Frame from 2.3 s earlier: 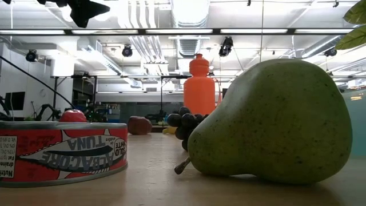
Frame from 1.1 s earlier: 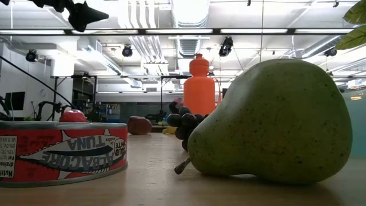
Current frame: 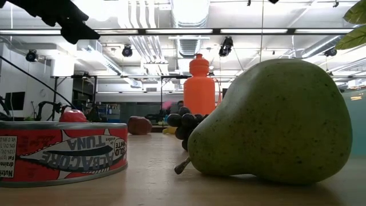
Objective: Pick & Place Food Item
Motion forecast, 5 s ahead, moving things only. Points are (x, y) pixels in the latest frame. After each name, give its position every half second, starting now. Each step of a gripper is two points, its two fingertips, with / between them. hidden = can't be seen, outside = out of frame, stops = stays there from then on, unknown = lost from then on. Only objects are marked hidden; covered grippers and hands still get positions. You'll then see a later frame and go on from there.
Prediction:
robot's right gripper: outside (214, 15)/(225, 29) (196, 26)/(209, 38) (193, 50)/(207, 58) (190, 53)/(203, 60) (191, 62)/(204, 67) (190, 67)/(203, 72) (190, 70)/(204, 75) (191, 73)/(204, 77) stops

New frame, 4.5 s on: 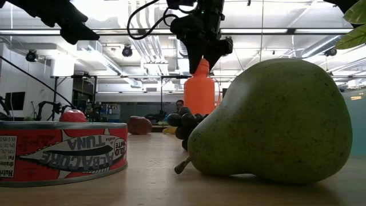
orange water bottle: (200, 96) (200, 96) (200, 94) (213, 63) (241, 41) (258, 48) (272, 61) (286, 75) (284, 84) (282, 96) hidden
robot's right gripper: (192, 74)/(202, 77) (193, 74)/(203, 77) (193, 73)/(203, 76) (207, 37)/(216, 43) (242, 16)/(252, 20) (260, 23)/(271, 25) (277, 43)/(289, 43) (276, 53)/(288, 53) (274, 62)/(285, 62) (273, 72)/(284, 73) (272, 83)/(283, 83)

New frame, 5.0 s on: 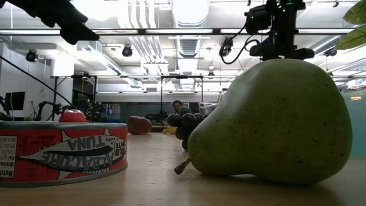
robot's right gripper: (272, 83)/(283, 83) (272, 86)/(286, 86) (272, 85)/(287, 86) (273, 72)/(288, 74) (264, 39)/(276, 49) (224, 2)/(228, 19) (219, 15)/(221, 30) (209, 24)/(209, 34) (204, 33)/(197, 38) (202, 53)/(188, 57) (212, 97)/(194, 95)

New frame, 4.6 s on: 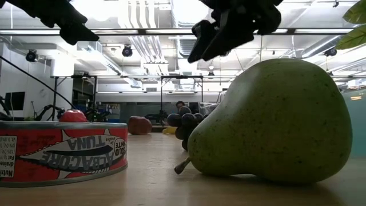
bunch of dark grapes: (197, 129) (197, 129) (197, 129) (197, 129) (196, 129) (193, 128) (184, 129) hidden hidden hidden hidden
robot's right gripper: (203, 58)/(189, 61) (212, 103)/(194, 100) (214, 112)/(193, 109) (222, 136)/(196, 128) (216, 147)/(191, 136) (205, 140)/(194, 135) (190, 109)/(184, 107) (194, 86)/(188, 86) (207, 96)/(202, 97) (219, 100)/(212, 100) (223, 69)/(225, 76)

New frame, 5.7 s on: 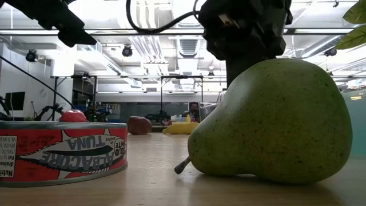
bunch of dark grapes: hidden hidden hidden hidden hidden (216, 124) (208, 108) (201, 74) (233, 22) (307, 28) (365, 44)
robot's right gripper: (232, 104)/(245, 113) (223, 121)/(236, 127) (227, 136)/(238, 139) (231, 146)/(242, 147) (235, 147)/(240, 148) (235, 142)/(236, 142) (214, 95)/(214, 95) (212, 43)/(212, 44) outside outside outside

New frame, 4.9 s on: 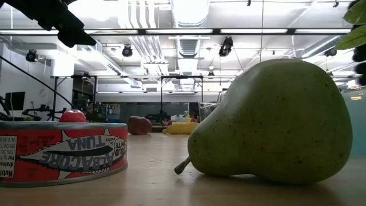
bunch of dark grapes: (365, 41) (365, 57) (359, 89) (360, 103) hidden hidden hidden hidden hidden hidden hidden
robot's right gripper: outside outside outside outside outside outside (281, 22)/(279, 23) (245, 33)/(243, 32) (232, 27)/(229, 30) (264, 61)/(258, 65) (290, 74)/(279, 80)

